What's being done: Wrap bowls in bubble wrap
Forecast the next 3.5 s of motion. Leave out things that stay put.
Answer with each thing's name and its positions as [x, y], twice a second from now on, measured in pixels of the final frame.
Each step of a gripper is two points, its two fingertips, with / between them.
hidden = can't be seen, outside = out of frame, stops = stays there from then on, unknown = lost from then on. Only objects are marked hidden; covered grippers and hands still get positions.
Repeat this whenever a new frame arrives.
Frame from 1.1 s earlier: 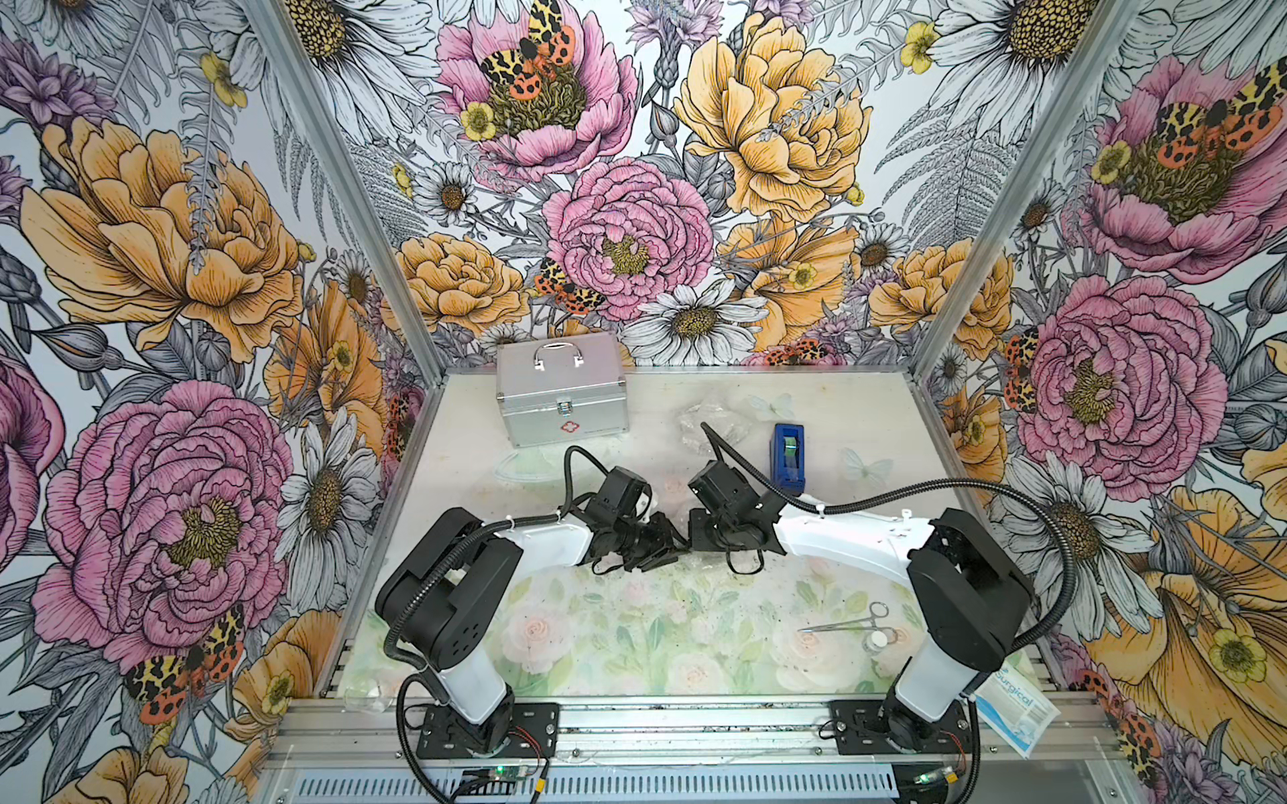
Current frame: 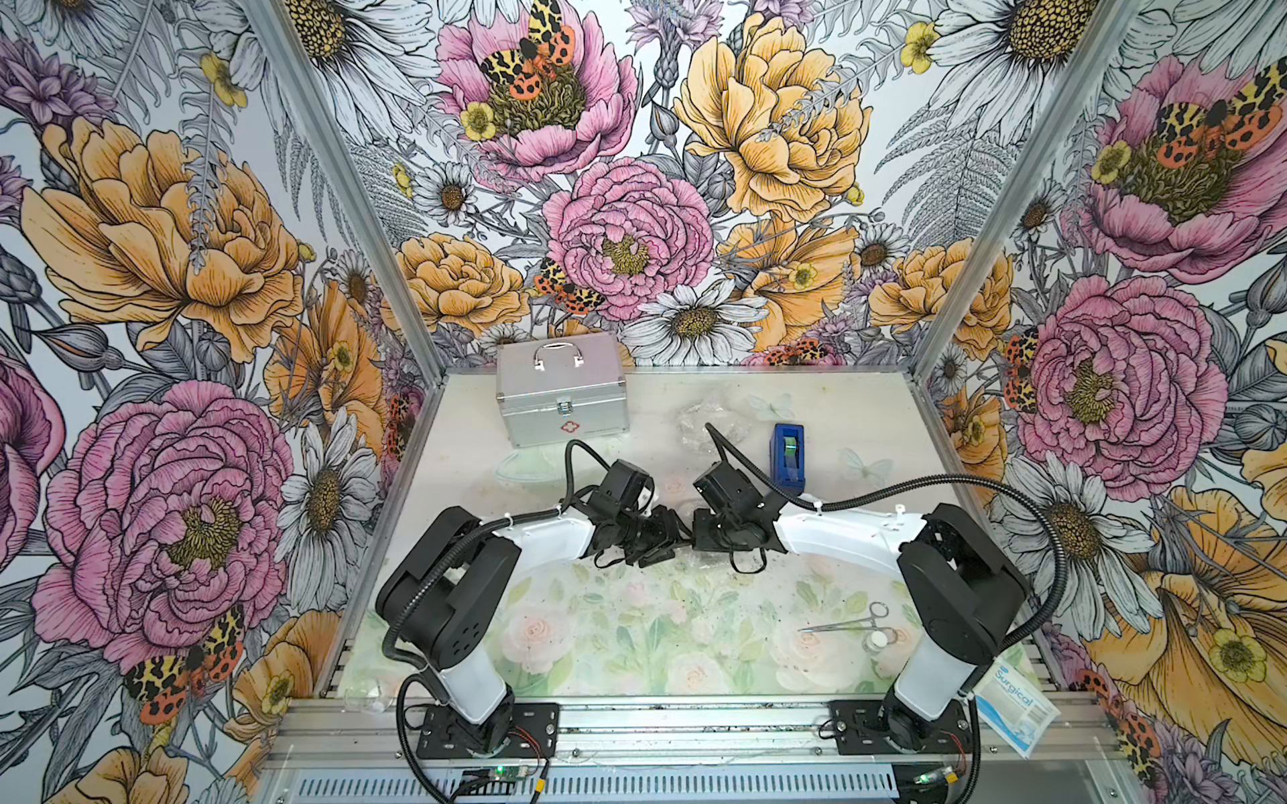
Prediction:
left gripper: [678, 555]/[692, 537] [682, 555]/[694, 543] [676, 541]/[686, 533] [678, 517]/[698, 500] [593, 446]/[593, 426] [543, 460]/[551, 446] [507, 469]/[523, 460] [507, 464]/[529, 458]
right gripper: [694, 545]/[694, 527] [710, 533]/[712, 515] [760, 535]/[764, 515] [808, 509]/[808, 484] [859, 505]/[869, 478] [873, 505]/[897, 492] [874, 494]/[907, 493] [849, 464]/[879, 466]

